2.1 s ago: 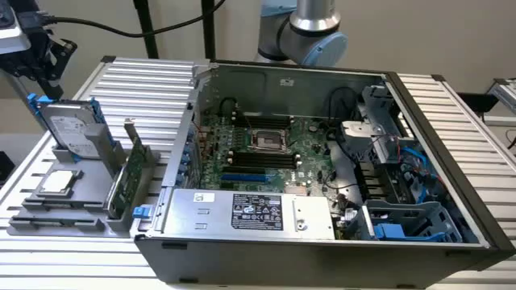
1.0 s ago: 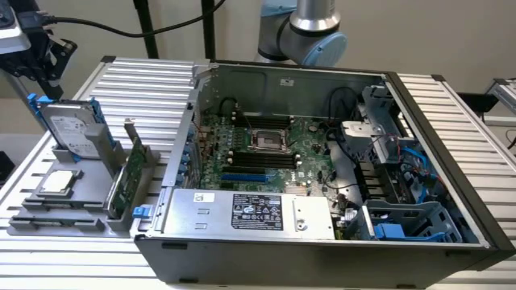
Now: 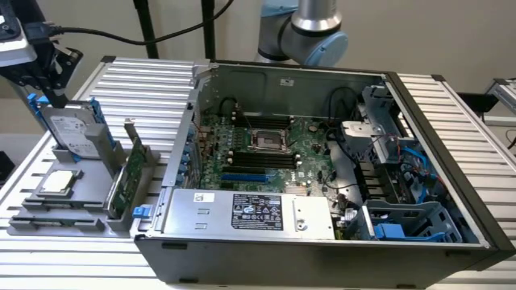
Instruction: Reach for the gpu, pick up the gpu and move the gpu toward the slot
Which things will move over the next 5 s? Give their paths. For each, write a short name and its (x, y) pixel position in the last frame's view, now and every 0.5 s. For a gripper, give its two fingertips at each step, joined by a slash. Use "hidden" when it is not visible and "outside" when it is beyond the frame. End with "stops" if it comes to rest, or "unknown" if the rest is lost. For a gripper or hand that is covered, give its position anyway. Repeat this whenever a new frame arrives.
black robot gripper: (58, 106)/(64, 105) (68, 113)/(75, 112) (79, 120)/(85, 119) (89, 127)/(95, 126) (99, 134)/(105, 133) (103, 137)/(109, 135) (103, 137)/(109, 135) (101, 137)/(110, 136) (98, 138)/(113, 137) (95, 138)/(115, 138) (94, 140)/(117, 141)

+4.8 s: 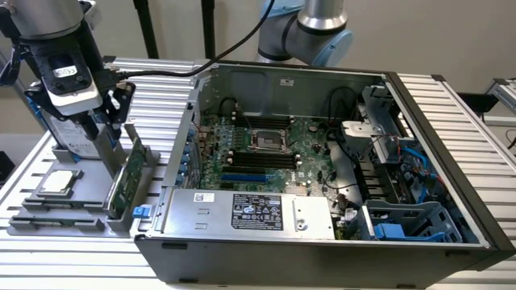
black robot gripper: (93, 139)/(117, 139) (95, 143)/(118, 144) (96, 149)/(119, 150) (97, 155)/(120, 155) (99, 159)/(122, 159) (101, 163)/(124, 162) (103, 166)/(125, 165) (105, 170)/(127, 168) (108, 173)/(129, 172) (109, 176)/(130, 175) (111, 178)/(131, 178)

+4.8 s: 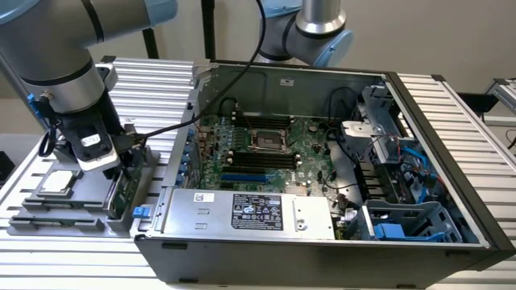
green graphics card: (127, 179) (127, 179) (127, 179) (127, 179) (127, 179) (127, 179) (125, 179) (123, 178) (121, 177) (119, 173) (116, 167)
black robot gripper: (110, 177)/(131, 177) (111, 178)/(131, 178) (113, 179)/(130, 179) (115, 180)/(128, 180) (115, 180)/(127, 180) (115, 180)/(127, 180) (114, 180)/(126, 180) (112, 179)/(125, 179) (111, 178)/(124, 178) (108, 173)/(121, 173) (105, 167)/(118, 167)

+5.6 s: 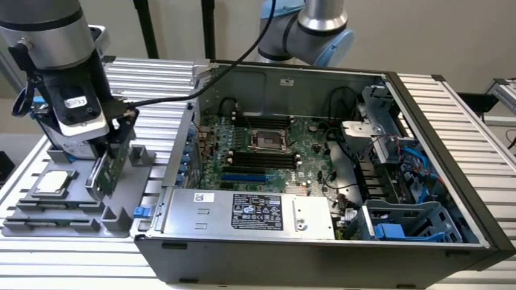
green graphics card: (110, 159) (109, 151) (110, 143) (115, 136) (123, 128) (135, 121) (149, 117) (164, 114) (179, 114) (195, 114) (213, 114)
black robot gripper: (99, 157)/(113, 157) (99, 148)/(113, 148) (101, 137)/(115, 139) (106, 127)/(120, 128) (114, 117)/(128, 117) (127, 108)/(142, 108) (142, 102)/(157, 103) (158, 100)/(173, 101) (175, 99)/(190, 101) (191, 99)/(206, 101) (209, 100)/(223, 101)

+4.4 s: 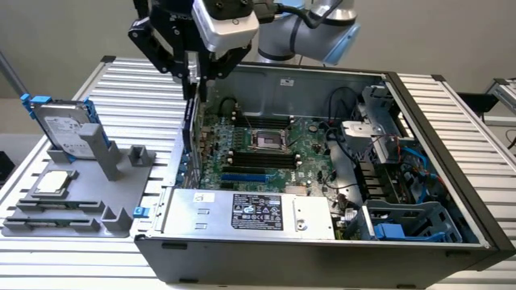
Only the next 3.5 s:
green graphics card: (192, 114) (210, 114) (227, 114) (245, 115) (255, 116) (266, 117) (276, 117) (282, 118)
black robot gripper: (188, 99)/(203, 101) (205, 100)/(220, 101) (222, 102)/(237, 103) (239, 105)/(253, 106) (250, 106)/(263, 107) (260, 107)/(273, 108) (270, 107)/(283, 110) (276, 108)/(289, 110)

